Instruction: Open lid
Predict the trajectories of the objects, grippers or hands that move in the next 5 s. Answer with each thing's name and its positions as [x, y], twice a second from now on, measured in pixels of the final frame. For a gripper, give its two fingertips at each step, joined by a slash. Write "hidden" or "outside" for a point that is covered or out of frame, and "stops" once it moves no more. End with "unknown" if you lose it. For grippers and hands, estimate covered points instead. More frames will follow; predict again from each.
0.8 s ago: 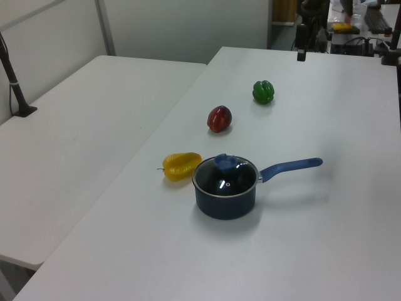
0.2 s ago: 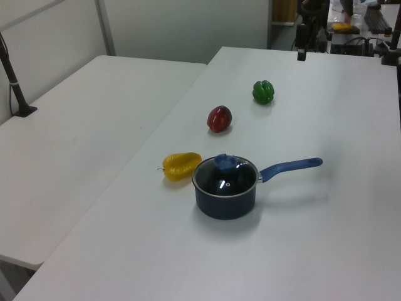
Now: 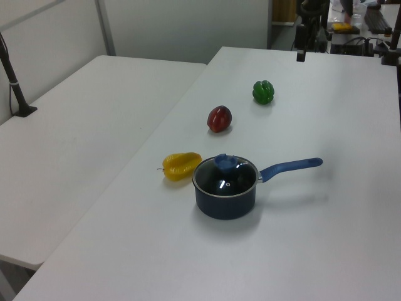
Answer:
glass lid with blue knob: [226, 176] [226, 176] [226, 176] [226, 176] [226, 176] [226, 176] [225, 176] [225, 176] [228, 166] [236, 136] [263, 124]
gripper: [310, 50]/[301, 61] [281, 78]/[276, 91] [254, 127]/[246, 144] [236, 150]/[226, 168] [230, 150]/[220, 166] [230, 155]/[221, 171] [229, 156]/[221, 170] [228, 157]/[221, 169] [230, 151]/[223, 163] [239, 118]/[230, 129] [264, 109]/[255, 119]

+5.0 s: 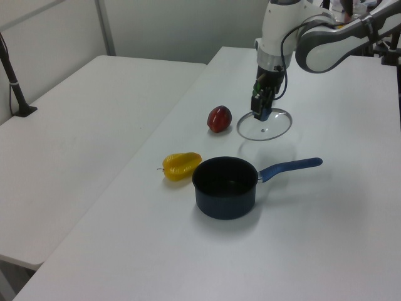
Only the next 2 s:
gripper: [266, 109]/[257, 118] [276, 110]/[269, 119] [276, 113]/[268, 121] [277, 100]/[265, 113] [292, 62]/[281, 77]

